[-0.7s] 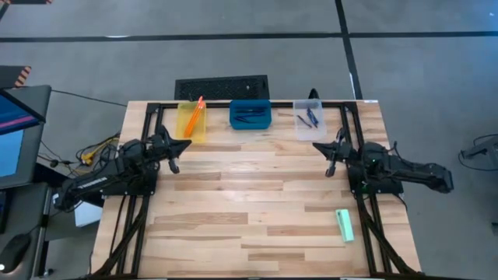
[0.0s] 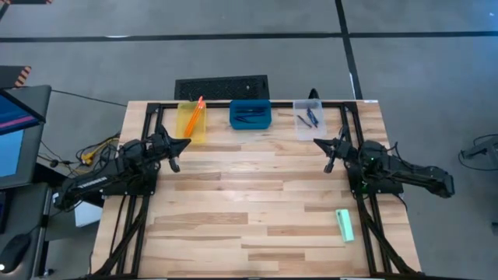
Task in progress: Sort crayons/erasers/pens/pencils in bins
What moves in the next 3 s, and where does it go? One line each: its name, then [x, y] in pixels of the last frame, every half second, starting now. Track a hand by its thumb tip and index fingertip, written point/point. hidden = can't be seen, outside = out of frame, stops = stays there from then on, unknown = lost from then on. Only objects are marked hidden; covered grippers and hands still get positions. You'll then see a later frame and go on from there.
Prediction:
human hand: outside outside [22, 258]/[8, 237] [19, 261]/[12, 240] [16, 264]/[9, 243] stops

